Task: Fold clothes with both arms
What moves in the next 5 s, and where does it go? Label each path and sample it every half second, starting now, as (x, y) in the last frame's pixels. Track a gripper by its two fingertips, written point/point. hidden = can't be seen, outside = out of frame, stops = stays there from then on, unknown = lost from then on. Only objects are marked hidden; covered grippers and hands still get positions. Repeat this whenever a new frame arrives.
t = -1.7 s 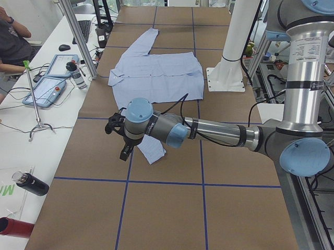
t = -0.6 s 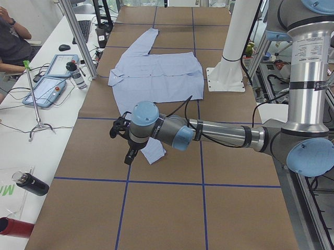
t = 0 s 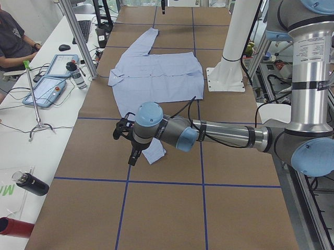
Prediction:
robot's left gripper: (133, 162)/(141, 145) (132, 160)/(140, 143) (131, 159)/(139, 142) (130, 159)/(138, 142) (130, 159)/(138, 142) (130, 159)/(138, 142) (130, 159)/(138, 142) (130, 158)/(138, 141) stops
robot's right gripper: (165, 14)/(165, 11) (155, 19)/(156, 16) (151, 25)/(152, 22) (152, 27)/(151, 24) (152, 29)/(151, 26) (152, 30)/(151, 27) (152, 30)/(152, 27) (152, 29)/(152, 29) (148, 28)/(148, 28) (144, 32)/(144, 32) (142, 43)/(142, 43)

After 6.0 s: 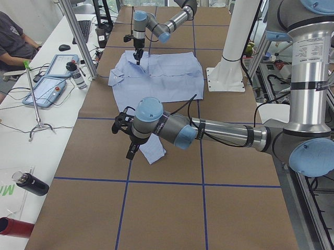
robot's left gripper: (130, 156)/(139, 139) (130, 156)/(139, 139) (131, 155)/(139, 139) (131, 154)/(139, 138) (131, 154)/(140, 137) (131, 154)/(139, 138) (128, 157)/(134, 141) (133, 166)/(137, 150) (146, 165)/(147, 151) (151, 165)/(151, 153) (152, 165)/(153, 154)
robot's right gripper: (139, 64)/(139, 64) (139, 69)/(139, 69) (140, 73)/(140, 73) (140, 76)/(140, 76) (139, 79)/(139, 79) (136, 82)/(138, 80) (133, 79)/(139, 76) (137, 75)/(143, 72) (139, 72)/(144, 70) stops

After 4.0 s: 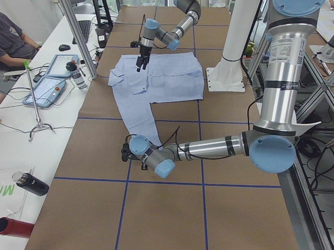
light blue shirt: (152, 88) (152, 88) (152, 88) (152, 88) (152, 88) (152, 88) (152, 88) (153, 86) (154, 84) (155, 81) (155, 80)
robot's left gripper: (146, 165)/(147, 151) (151, 165)/(151, 153) (152, 165)/(153, 154) (153, 165)/(153, 154) (153, 164)/(154, 155) (154, 164)/(154, 157) (154, 159)/(154, 159) (150, 140)/(150, 140) (143, 100)/(143, 100) (144, 68)/(144, 68) (142, 57)/(142, 57)
robot's right gripper: (139, 72)/(144, 70) (139, 72)/(144, 70) (139, 72)/(145, 70) (140, 72)/(145, 70) (140, 72)/(145, 70) (140, 72)/(145, 70) (140, 71)/(145, 69) (142, 65)/(147, 64) (144, 51)/(148, 49) (143, 35)/(146, 34) (143, 31)/(146, 29)

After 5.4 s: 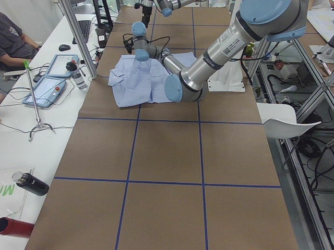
robot's left gripper: (142, 53)/(142, 52) (144, 51)/(144, 51) (145, 50)/(145, 50) (144, 49)/(144, 49) (146, 50)/(144, 45) (148, 52)/(144, 41) (151, 64)/(148, 53) (151, 76)/(150, 64) stops
robot's right gripper: (144, 30)/(147, 28) (144, 30)/(147, 28) (143, 28)/(146, 27) (143, 27)/(146, 25) (143, 27)/(146, 25) (145, 28)/(149, 27) (158, 34)/(162, 33) (171, 38)/(176, 37) (181, 47)/(186, 45) (186, 51)/(192, 49) (188, 52)/(193, 50)

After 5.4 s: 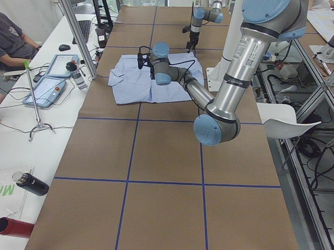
robot's left gripper: (151, 77)/(151, 64) (151, 76)/(151, 64) (151, 76)/(151, 64) (152, 77)/(151, 64) (165, 84)/(162, 72) (191, 90)/(186, 80) (203, 100)/(197, 92) (205, 102)/(199, 94) (203, 98)/(200, 95) (201, 96)/(201, 96) (203, 90)/(203, 90)
robot's right gripper: (189, 53)/(193, 50) (189, 54)/(194, 51) (191, 53)/(192, 53) (192, 53)/(192, 53) (192, 51)/(193, 51) (192, 51)/(192, 51) (192, 51)/(192, 51) (192, 51)/(192, 51) (192, 51)/(192, 51) (192, 50)/(192, 50) (194, 46)/(194, 46)

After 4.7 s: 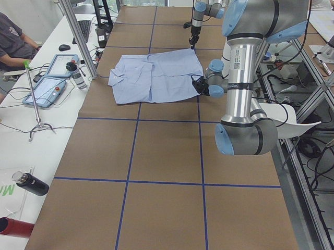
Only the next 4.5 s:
light blue shirt: (156, 77) (158, 76) (156, 77) (153, 77) (149, 78) (145, 79) (141, 80) stops
robot's left gripper: (201, 94)/(201, 94) (204, 89)/(204, 89) (204, 85)/(204, 85) (190, 80)/(190, 80) (165, 75)/(165, 75) (146, 81)/(146, 81) (135, 86)/(135, 86) (126, 95)/(126, 95) (119, 100)/(117, 91) (118, 97)/(115, 88)
robot's right gripper: (192, 49)/(192, 49) (196, 45)/(196, 45) (197, 44)/(197, 44) (186, 40)/(186, 40) (167, 39)/(167, 39) (150, 40)/(150, 40) (139, 43)/(139, 43) (134, 48)/(135, 48) (128, 51)/(133, 48) (137, 51)/(144, 47)

